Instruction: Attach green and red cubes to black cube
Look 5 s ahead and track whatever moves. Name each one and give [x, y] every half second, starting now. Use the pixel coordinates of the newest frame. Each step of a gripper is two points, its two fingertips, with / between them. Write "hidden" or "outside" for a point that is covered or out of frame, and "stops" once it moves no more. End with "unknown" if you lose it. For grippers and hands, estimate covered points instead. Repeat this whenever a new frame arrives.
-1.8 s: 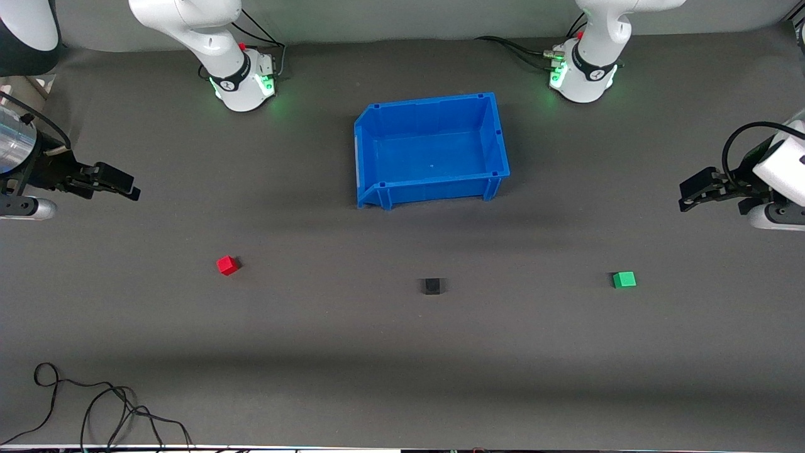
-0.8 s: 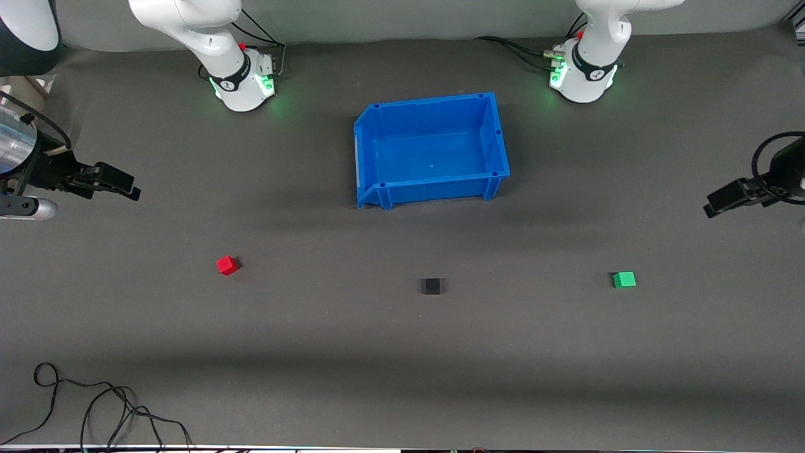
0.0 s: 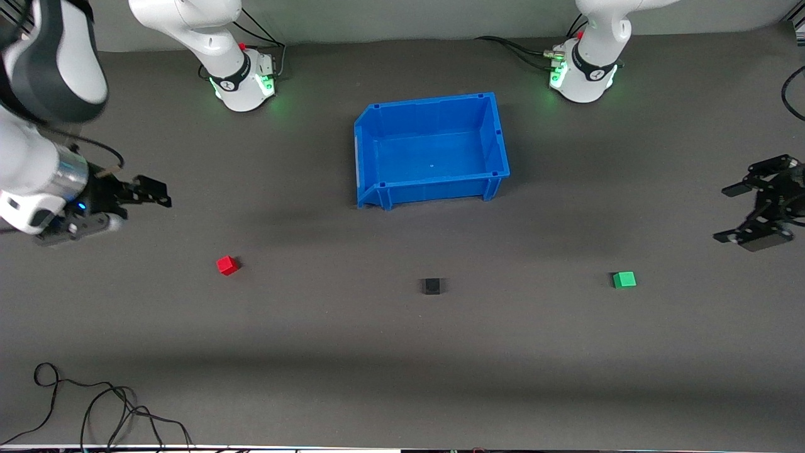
green cube: [624, 279] [624, 279] [624, 279] [624, 279] [624, 279] [624, 279] [624, 279] [623, 280] [615, 286] [570, 282] [516, 284]
robot's left gripper: [719, 237]/[725, 195] [726, 258]/[717, 213] [686, 278]/[674, 238] [655, 286]/[648, 249] [639, 288]/[632, 255] [636, 292]/[627, 259] [630, 290]/[624, 264] [628, 289]/[625, 275] [628, 296]/[625, 281] [572, 292]/[572, 277] [501, 292]/[502, 278]
robot's right gripper: [129, 215]/[169, 204] [168, 248]/[202, 237] [190, 265]/[222, 254] [203, 273]/[233, 260] [207, 269]/[237, 257] [210, 268]/[238, 256] [214, 271]/[235, 263] [217, 272]/[238, 264] [219, 274]/[237, 268] [222, 274]/[234, 270] [227, 275]/[239, 272]

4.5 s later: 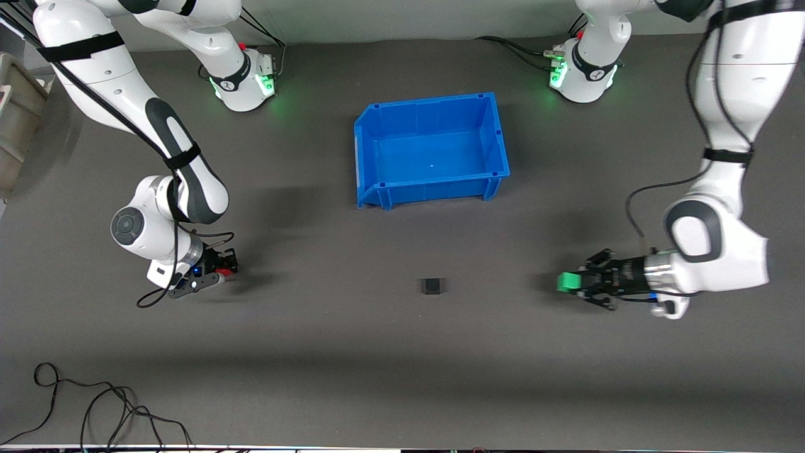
red cube: [224, 268] [240, 268] [268, 270] [316, 282] [348, 291] [375, 292] [392, 285] [400, 279] stops
green cube: [569, 282] [514, 284] [472, 287] [455, 288] [445, 284] [435, 281] [430, 280] stops
black cube: [431, 286] [431, 286] [431, 286] [433, 286] [430, 284] [420, 281] stops
robot's left gripper: [569, 292]/[570, 277] [500, 292]/[501, 278] [471, 298]/[470, 283] [456, 296]/[455, 282] [446, 291]/[445, 277] [437, 290]/[436, 276] [429, 294]/[429, 271] [463, 316]/[462, 282] [538, 317]/[543, 281] [623, 280]/[643, 249] [667, 241]/[703, 222]
robot's right gripper: [222, 274]/[234, 270] [227, 274]/[239, 272] [263, 270]/[272, 275] [321, 280]/[324, 292] [345, 289]/[346, 302] [373, 287]/[373, 301] [395, 278]/[394, 292] [397, 275]/[397, 289] [396, 276]/[395, 302] [359, 264]/[362, 303] [263, 212]/[279, 254]

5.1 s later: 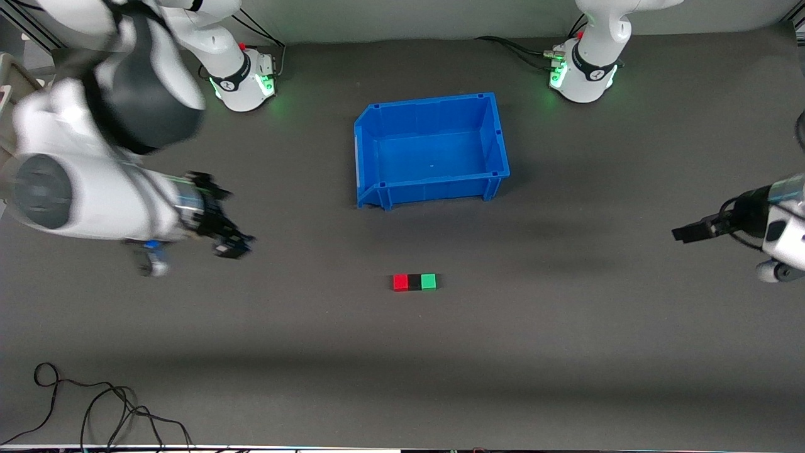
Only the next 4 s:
robot's left gripper: [677, 233]/[717, 220] [695, 207]/[744, 205] [683, 202]/[736, 202] [680, 201]/[733, 202] [687, 196]/[740, 196] [686, 182]/[740, 181] stops
robot's right gripper: [227, 197]/[249, 238] [131, 180]/[169, 203] [95, 202]/[139, 207] [95, 216]/[139, 217] [89, 215]/[133, 215] [81, 212]/[125, 213] [82, 203]/[125, 204] stops

